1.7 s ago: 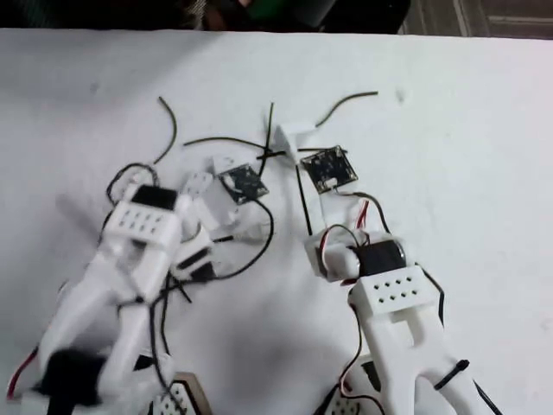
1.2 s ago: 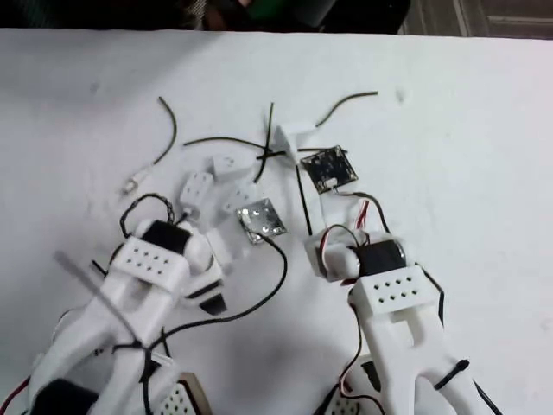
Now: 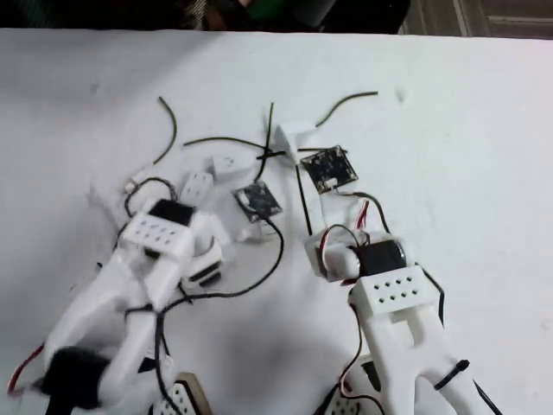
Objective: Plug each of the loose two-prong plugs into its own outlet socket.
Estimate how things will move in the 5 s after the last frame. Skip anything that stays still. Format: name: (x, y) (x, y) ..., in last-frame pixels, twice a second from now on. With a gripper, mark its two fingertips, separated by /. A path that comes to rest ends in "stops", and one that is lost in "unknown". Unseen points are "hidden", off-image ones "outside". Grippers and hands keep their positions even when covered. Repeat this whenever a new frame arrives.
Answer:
left gripper: (203, 275)/(174, 252) (191, 251)/(148, 217) (185, 278)/(145, 237) (195, 273)/(158, 232) (204, 266)/(170, 235) (204, 261)/(172, 235) (200, 250)/(171, 228) (208, 265)/(177, 240) (225, 292)/(193, 263) (214, 275)/(180, 247) (207, 262)/(176, 237)

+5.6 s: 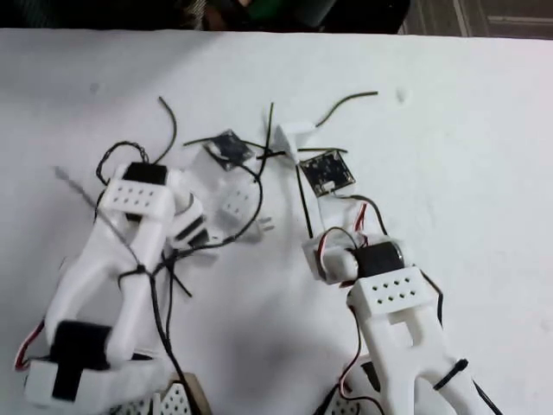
white two-prong plug with black cord: (254, 229) (254, 229) (254, 229) (255, 233) (254, 233) (252, 233) (250, 235) (248, 236) (251, 241) (257, 247) (273, 253)
white outlet socket with black cord: (197, 251) (203, 242) (207, 239) (216, 264) (223, 279) (228, 287) stops
left gripper: (199, 248)/(174, 226) (192, 257)/(178, 226) (193, 256)/(184, 227) (212, 275)/(197, 249) (221, 279)/(197, 253) (221, 276)/(188, 252) (194, 271)/(150, 254) (167, 266)/(112, 256) (157, 264)/(96, 257) stops
right gripper: (316, 252)/(328, 246) (316, 252)/(328, 246) (316, 252)/(328, 246) (316, 252)/(328, 246) (316, 252)/(328, 247) (311, 252)/(323, 246) (282, 252)/(294, 237) (254, 251)/(265, 228) (247, 252)/(259, 227) (254, 254)/(269, 230) (279, 251)/(294, 228)

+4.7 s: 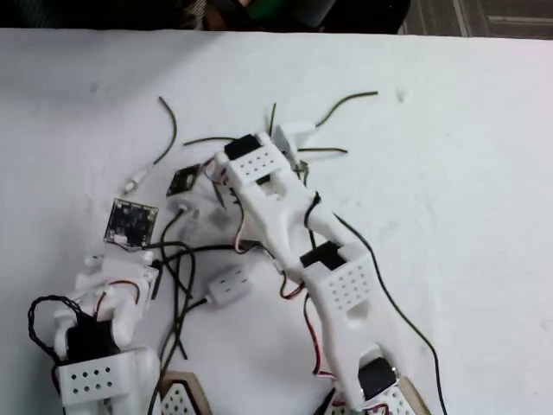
white two-prong plug with black cord: (259, 250) (280, 254) (279, 256) (275, 257) (275, 257) (279, 258) hidden hidden hidden hidden hidden
right gripper: (257, 255)/(272, 232) (294, 246)/(308, 222) (280, 258)/(294, 238) (273, 263)/(286, 245) (275, 265)/(285, 249) (294, 252)/(304, 239) (318, 240)/(329, 229) (318, 254)/(329, 243) (312, 256)/(323, 245) (298, 261)/(310, 250) (281, 262)/(293, 251)

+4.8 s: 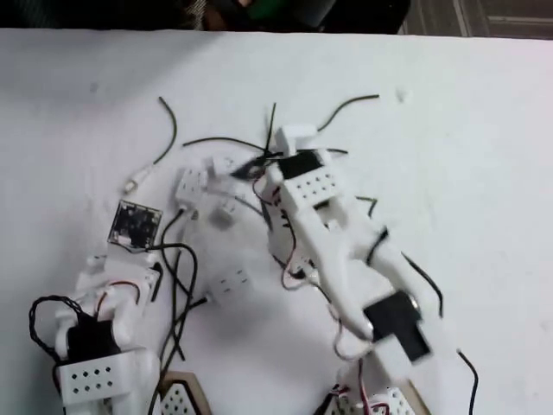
white outlet socket with black cord: (228, 285) (229, 286) (228, 287) (228, 287) (228, 288) (229, 289) (236, 296) (245, 304) (249, 306) (248, 303) (248, 302)
right gripper: (289, 265)/(302, 253) (265, 267)/(278, 256) (243, 270)/(260, 261) (234, 265)/(253, 257) (233, 264)/(252, 255) (233, 265)/(252, 257) (240, 275)/(257, 266) (248, 285)/(264, 275) (253, 293)/(269, 281) stops

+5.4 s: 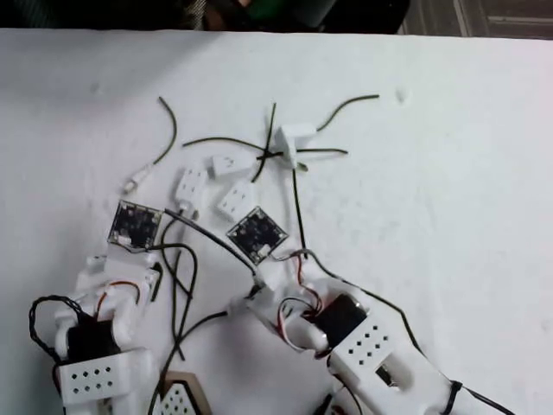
white two-prong plug with black cord: (263, 287) hidden hidden hidden hidden (275, 271) (275, 271) (275, 271) hidden hidden hidden
left gripper: (158, 265)/(95, 258) (158, 265)/(95, 258) (158, 265)/(95, 258) (158, 265)/(95, 258) (160, 266)/(97, 257) (172, 270)/(112, 254) (201, 287)/(153, 255) (232, 304)/(194, 272) (260, 324)/(227, 289) (251, 306)/(223, 278) (231, 280)/(205, 256)
right gripper: (253, 291)/(270, 279) (262, 287)/(279, 275) (267, 285)/(285, 271) (264, 290)/(286, 269) (265, 294)/(292, 268) (292, 290)/(320, 266) (340, 270)/(365, 257) (361, 256)/(385, 249) (370, 251)/(393, 246) (370, 251)/(393, 246) (365, 252)/(389, 247)

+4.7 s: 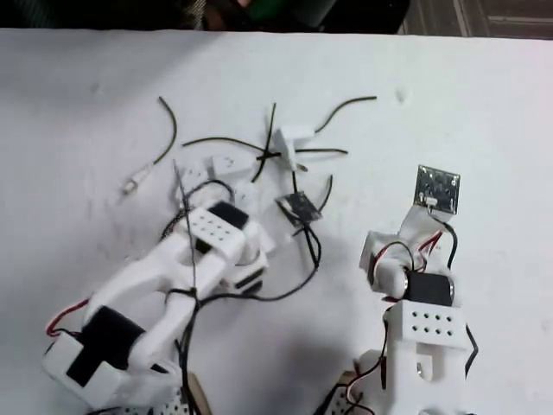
left gripper: (242, 290)/(219, 268) (223, 273)/(195, 248) (205, 256)/(172, 228) (183, 247)/(141, 222) (156, 264)/(92, 261) (160, 270)/(93, 269) stops
right gripper: (370, 251)/(393, 246) (362, 252)/(386, 247) (354, 254)/(378, 247) (337, 254)/(362, 245) (284, 247)/(311, 234) (247, 244)/(270, 226) (246, 247)/(263, 228) (256, 246)/(266, 230) (281, 242)/(291, 227) (306, 238)/(317, 225) (346, 247)/(358, 234)

